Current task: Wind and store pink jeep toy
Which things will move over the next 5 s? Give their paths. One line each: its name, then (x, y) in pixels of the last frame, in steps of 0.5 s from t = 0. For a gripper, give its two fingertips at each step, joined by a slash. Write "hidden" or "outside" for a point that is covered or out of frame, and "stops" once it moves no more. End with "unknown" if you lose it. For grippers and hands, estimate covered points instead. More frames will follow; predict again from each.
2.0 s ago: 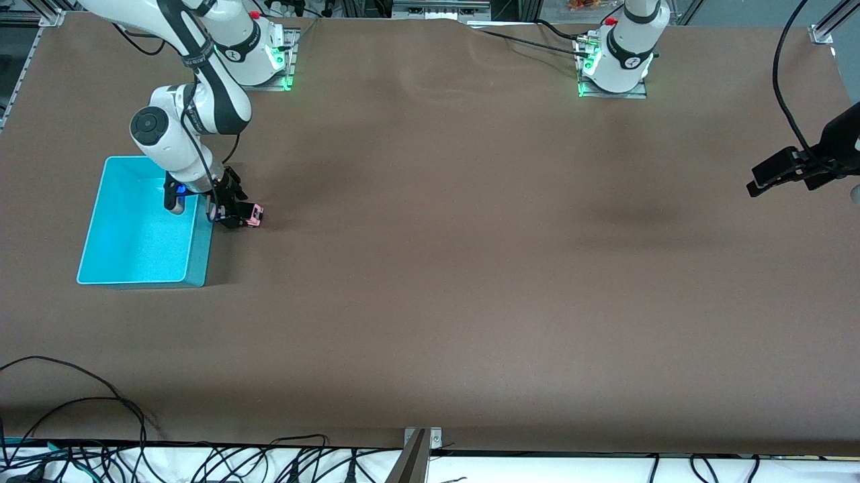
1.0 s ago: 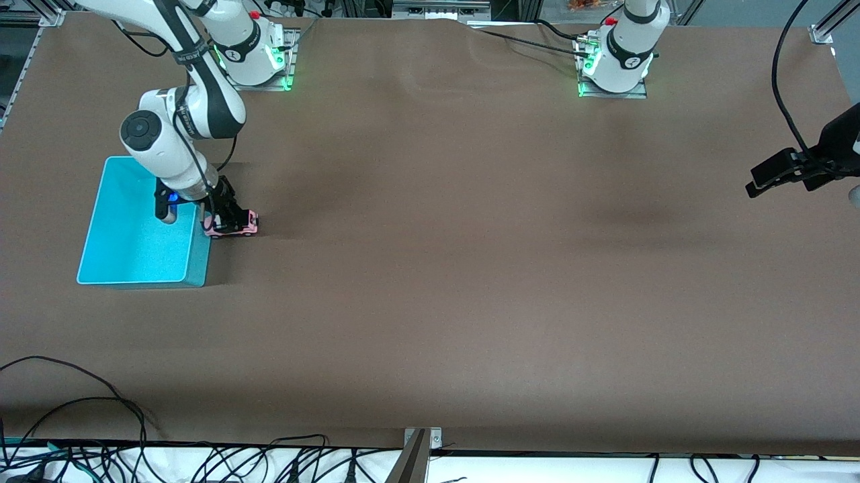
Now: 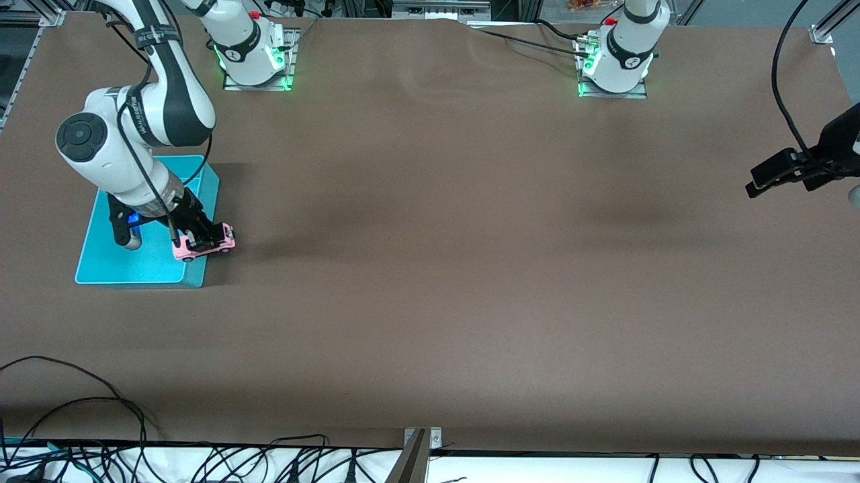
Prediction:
pink toy jeep: (204, 241) (168, 227) (144, 209) (147, 203) (152, 201) stops
robot's right gripper: (208, 227)/(213, 244) (166, 210)/(178, 224) (138, 193)/(155, 202) (138, 180)/(157, 184) (143, 189)/(161, 192) (146, 191)/(165, 194) (145, 190)/(163, 194) (140, 189)/(166, 194) (120, 185)/(156, 193) (97, 184)/(136, 193) (73, 168)/(116, 178)

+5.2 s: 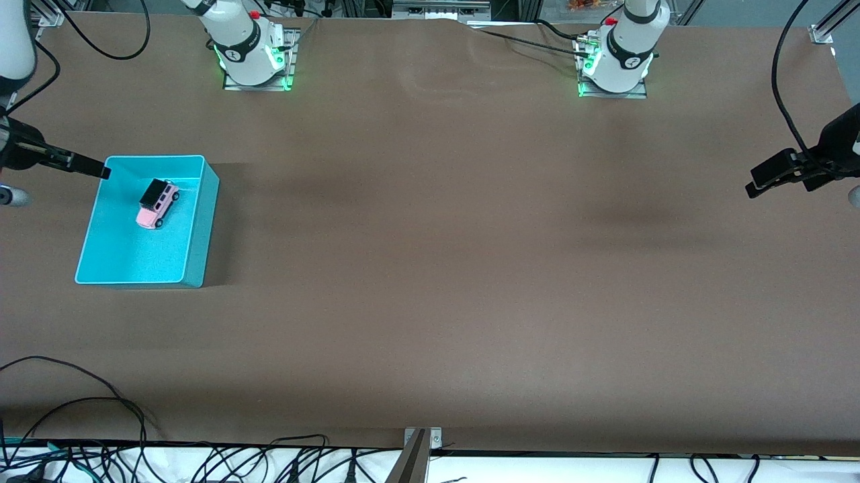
robot's right gripper: (63, 163)/(106, 173) (45, 144)/(92, 153) (66, 148)/(115, 155) (97, 171)/(143, 179) (109, 190)/(153, 197) (74, 179)/(122, 181) (60, 167)/(109, 167) (53, 164)/(102, 165) (54, 165)/(104, 165) (51, 166)/(100, 167) (37, 167)/(89, 167)

